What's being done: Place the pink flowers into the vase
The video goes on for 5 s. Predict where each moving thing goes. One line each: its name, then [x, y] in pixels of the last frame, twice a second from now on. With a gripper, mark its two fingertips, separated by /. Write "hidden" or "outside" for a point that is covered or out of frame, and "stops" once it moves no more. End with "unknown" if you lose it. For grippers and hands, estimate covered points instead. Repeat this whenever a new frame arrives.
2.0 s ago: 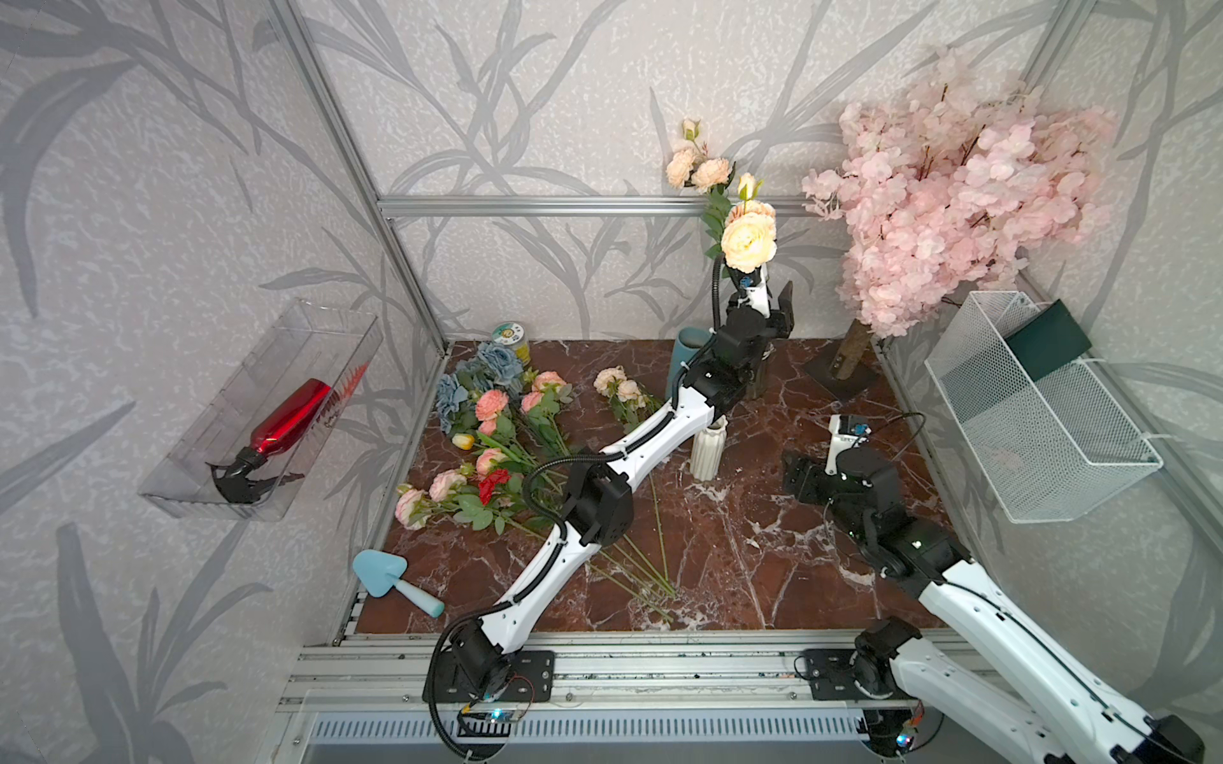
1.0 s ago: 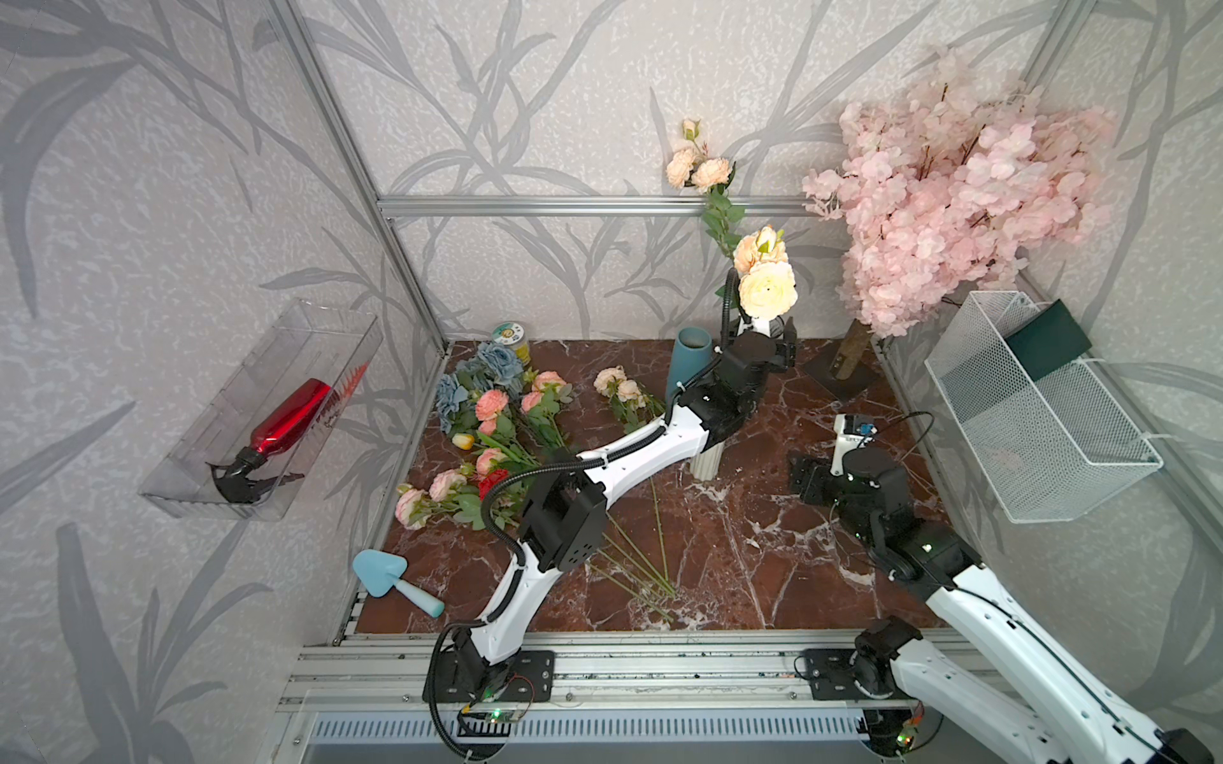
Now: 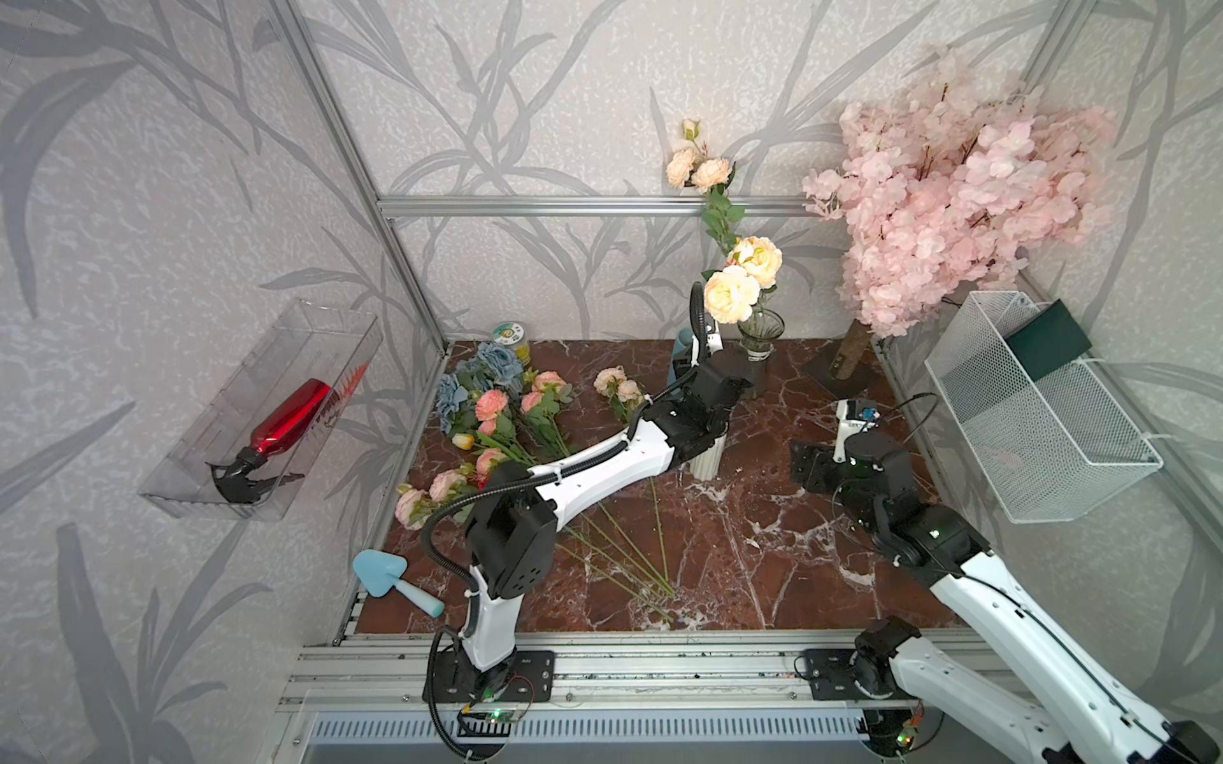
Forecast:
peach rose stem with large cream bloom: [747, 302] [742, 300] [743, 301] [743, 290] [732, 231] [789, 223] stops
peach rose stem: [717, 223] [717, 223] [717, 223] [717, 223] [723, 222] [756, 215] stops
left gripper: [728, 363]/[757, 371] [675, 389]/[704, 397] [612, 409]/[640, 418] [573, 419]/[602, 428] [577, 418]/[606, 428] [577, 417]/[606, 426] [571, 416]/[600, 426] [560, 407]/[589, 418] [541, 391]/[568, 406] [525, 412]/[550, 431] [518, 424]/[543, 443]
right gripper: [793, 449]/[793, 476] [775, 426]/[774, 450] [749, 392]/[747, 412] [737, 354]/[734, 365] [737, 310]/[735, 319] [746, 301]/[742, 312] [715, 314]/[711, 335] [696, 320]/[700, 346] [671, 380]/[684, 404] [641, 431]/[660, 453] [617, 458]/[642, 478]

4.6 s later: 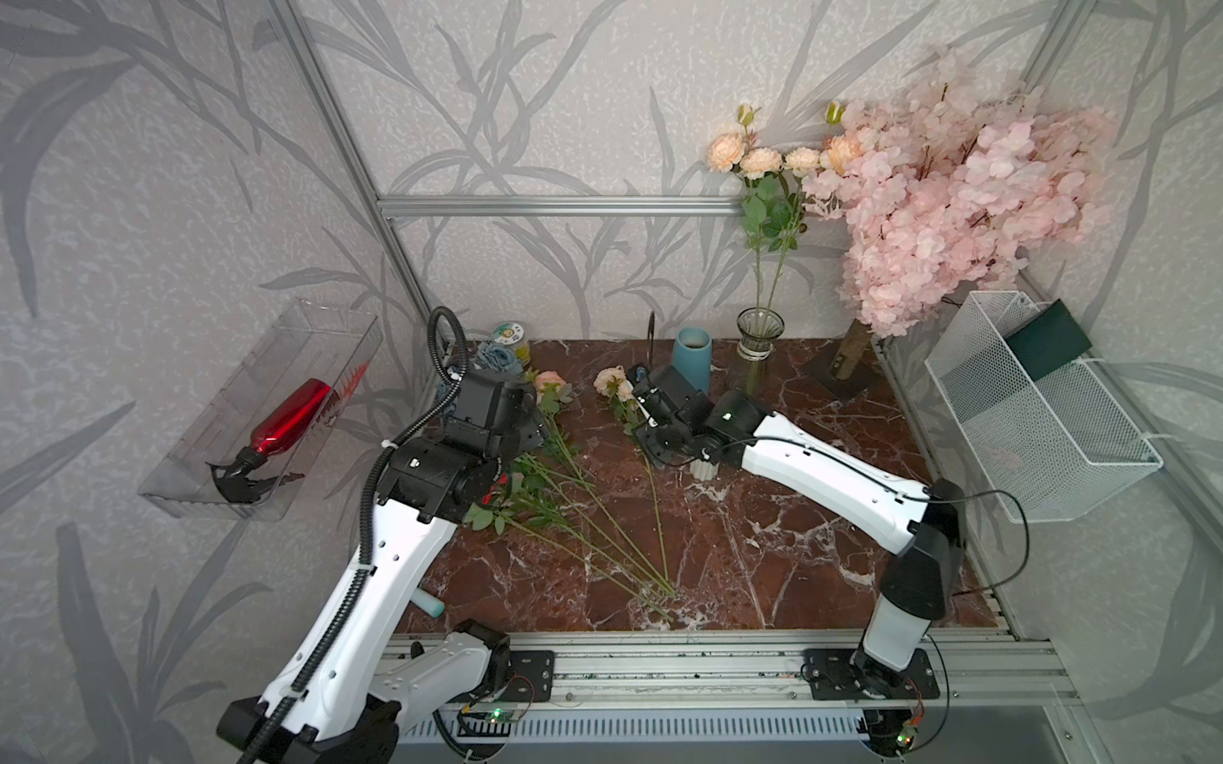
right gripper: [634, 439]/[655, 462] [617, 459]/[642, 478] [616, 461]/[643, 478] [619, 463]/[646, 475] [622, 458]/[649, 465] [626, 460]/[652, 461] [629, 465]/[656, 465] [632, 470]/[657, 467] stops

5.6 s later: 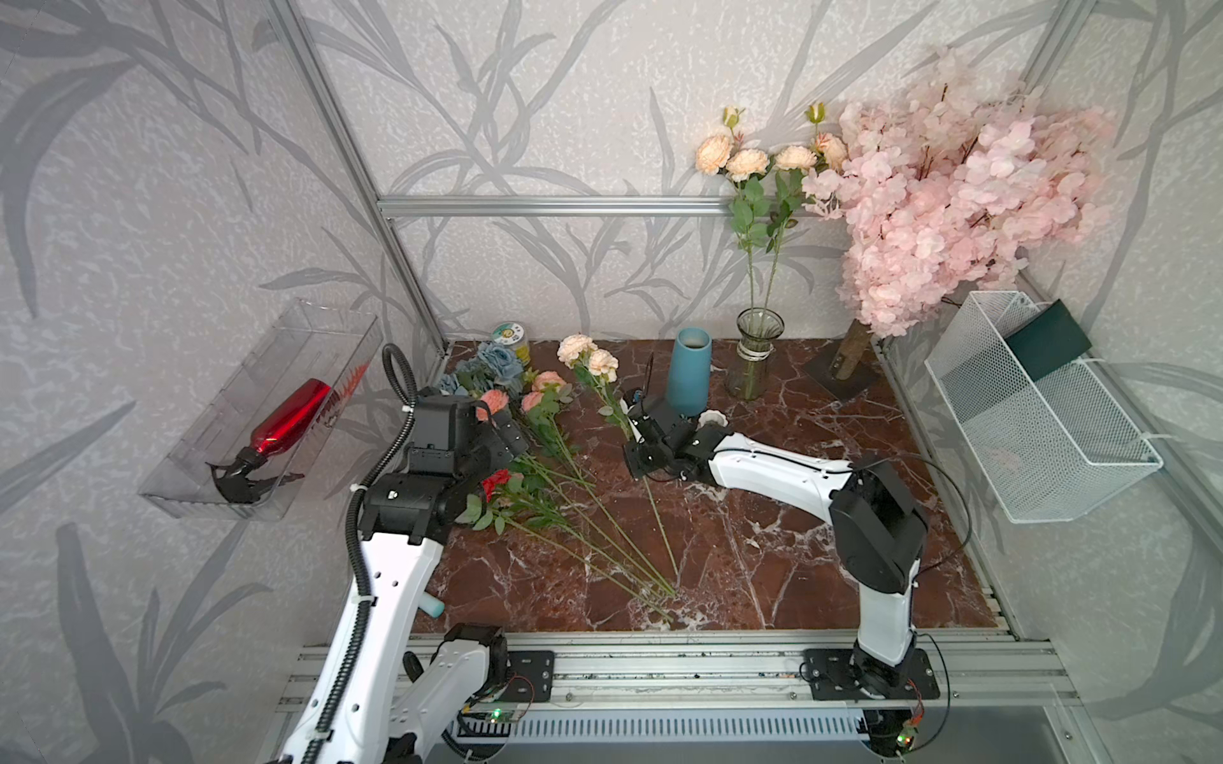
pale pink rose stem: [619, 426] [618, 414] [616, 401] [613, 385] [606, 332] [614, 257] [626, 208] [634, 180] [652, 157] [667, 170] [669, 218]
right gripper: [634, 468]/[642, 464] [634, 458]/[641, 454] [633, 447]/[641, 444] [631, 435]/[638, 431] [627, 400]/[634, 396] [634, 336]/[641, 332] [645, 296]/[653, 293] [657, 281]/[665, 279] [675, 265]/[682, 264] [684, 269]/[692, 267] [682, 298]/[690, 296]

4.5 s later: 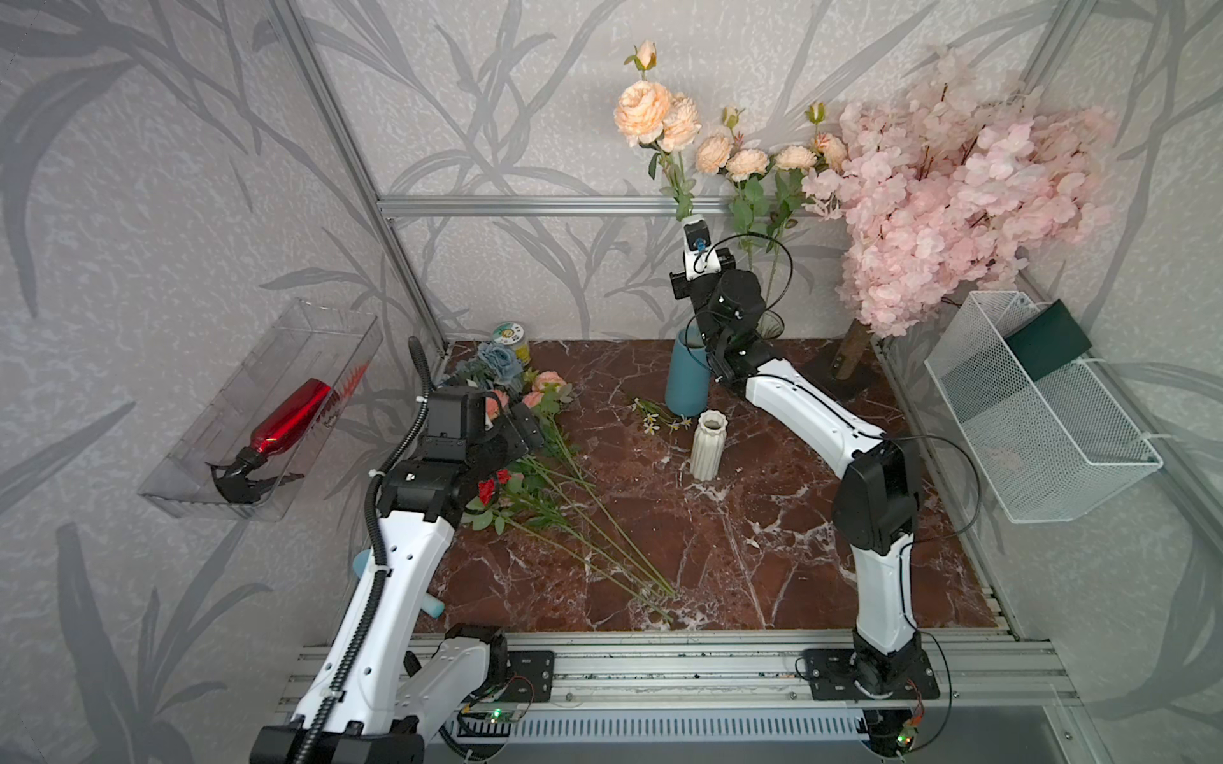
pale pink rose stem: [667, 170] [669, 218] [667, 260] [661, 267] [673, 266] stops
left gripper: [524, 409]/[547, 439] [524, 407]/[547, 439] [524, 407]/[547, 439] [524, 407]/[547, 439] [515, 412]/[538, 443] [508, 443]/[534, 467] [502, 490]/[531, 504] [496, 532]/[529, 537] [497, 550]/[529, 554] stops
right gripper: [684, 269]/[692, 267] [682, 298]/[690, 296] [680, 329]/[688, 327] [671, 344]/[697, 340] [679, 323]/[704, 321] [681, 351]/[704, 348] [680, 412]/[699, 406] [679, 462]/[696, 454] [681, 469]/[698, 461] stops

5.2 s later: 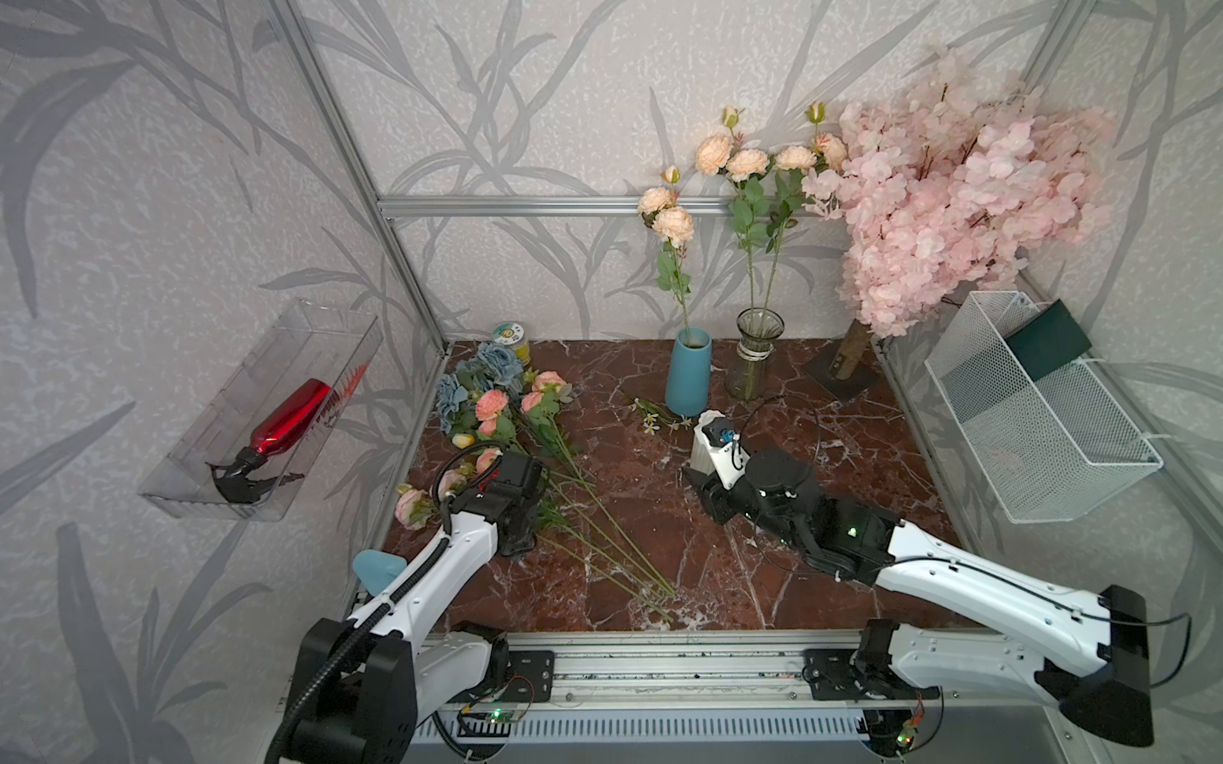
pink rose stem with green bud: [491, 521] [491, 521] [490, 522] [485, 526] [481, 505] [482, 475] [496, 439] [511, 409] [537, 369] [559, 344] [603, 332]
left gripper: [504, 546]/[533, 554] [516, 531]/[516, 558] [523, 530]/[516, 553] [522, 533]/[520, 542] [525, 516]/[523, 524] [534, 492]/[532, 500] [550, 462]/[549, 469] [561, 435]/[563, 443] [583, 405]/[587, 413] [594, 399]/[599, 407] [622, 389]/[627, 397]
right gripper: [684, 472]/[701, 464] [684, 472]/[701, 464] [684, 472]/[701, 464] [684, 472]/[701, 464] [684, 472]/[701, 464] [684, 472]/[701, 464] [688, 477]/[704, 469] [693, 486]/[709, 477] [717, 504]/[730, 493] [711, 514]/[725, 501] [704, 524]/[719, 512]

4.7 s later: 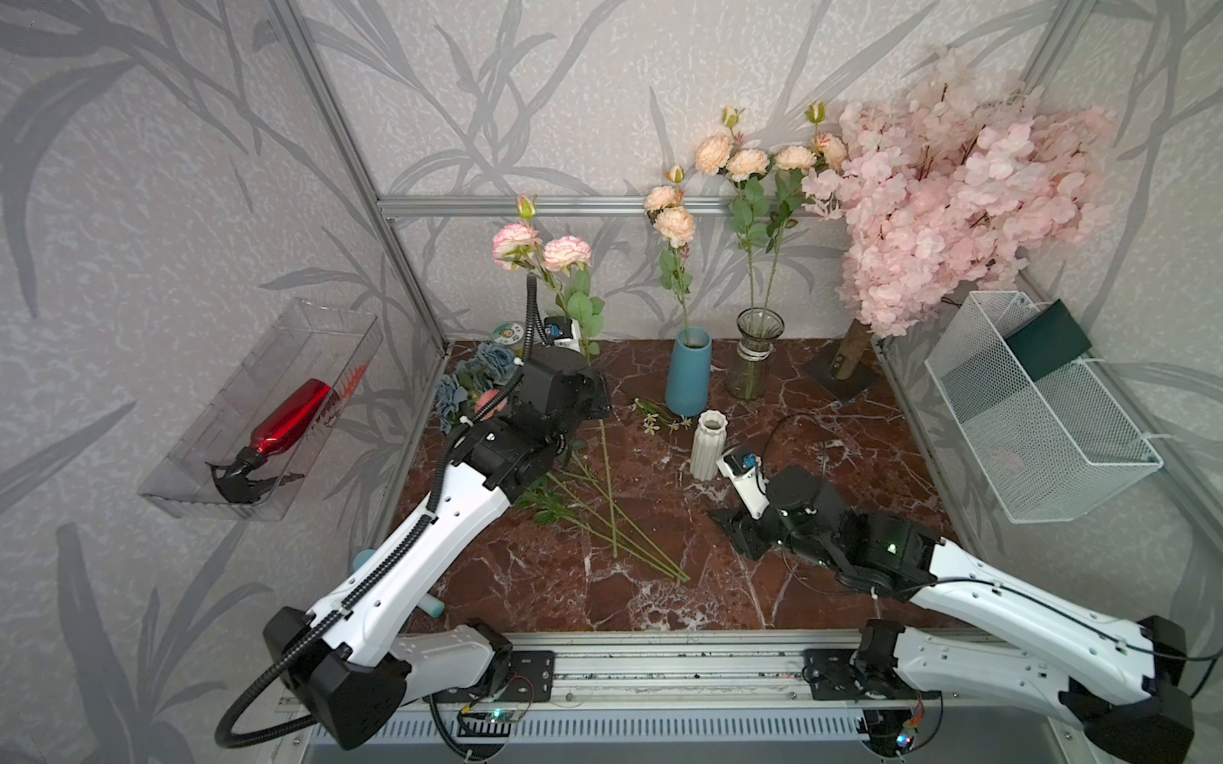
pink rose stem with green bud: [568, 334] [627, 330] [656, 338] [667, 346] [665, 342] [665, 342] [660, 339] [658, 336] [661, 328] [669, 312] [669, 315]
left gripper: [598, 397]/[604, 405] [638, 384]/[642, 392] [663, 389]/[665, 397] [676, 399]/[676, 407] [678, 395]/[678, 403] [678, 395]/[678, 403] [673, 390]/[673, 398] [670, 390]/[668, 403] [666, 394]/[662, 414] [646, 397]/[640, 422] [608, 395]/[602, 420]
right gripper: [709, 518]/[722, 504] [701, 529]/[717, 518] [688, 510]/[698, 496] [678, 476]/[682, 451] [667, 441]/[669, 428] [659, 435]/[661, 430] [652, 429]/[654, 423] [652, 426]/[654, 420] [656, 422]/[658, 417] [660, 410]/[662, 404] [661, 413]/[663, 407]

